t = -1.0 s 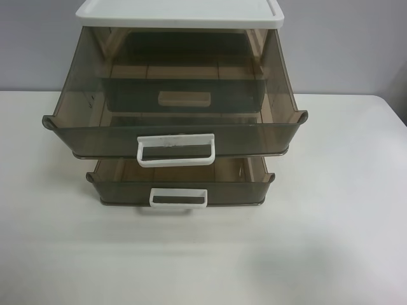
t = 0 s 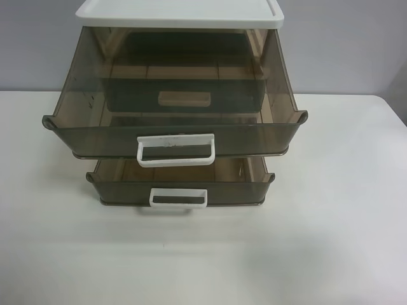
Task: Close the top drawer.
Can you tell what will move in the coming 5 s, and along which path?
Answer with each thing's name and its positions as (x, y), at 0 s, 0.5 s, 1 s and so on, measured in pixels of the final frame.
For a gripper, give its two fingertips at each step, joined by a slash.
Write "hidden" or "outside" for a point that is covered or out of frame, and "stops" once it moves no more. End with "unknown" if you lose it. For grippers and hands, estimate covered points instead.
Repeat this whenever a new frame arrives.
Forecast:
smoky translucent drawer with white handle: (176, 95) (176, 95) (176, 95) (176, 95) hidden hidden (177, 58) (180, 49) (181, 45) stops
black robot gripper: outside (317, 93)/(326, 110) (233, 181)/(243, 191) (129, 292)/(141, 293) (120, 299)/(132, 301) (130, 248)/(141, 250) (141, 178)/(150, 181) (149, 136)/(157, 139) (148, 120)/(156, 124) (162, 104)/(172, 108) (257, 98)/(271, 107)

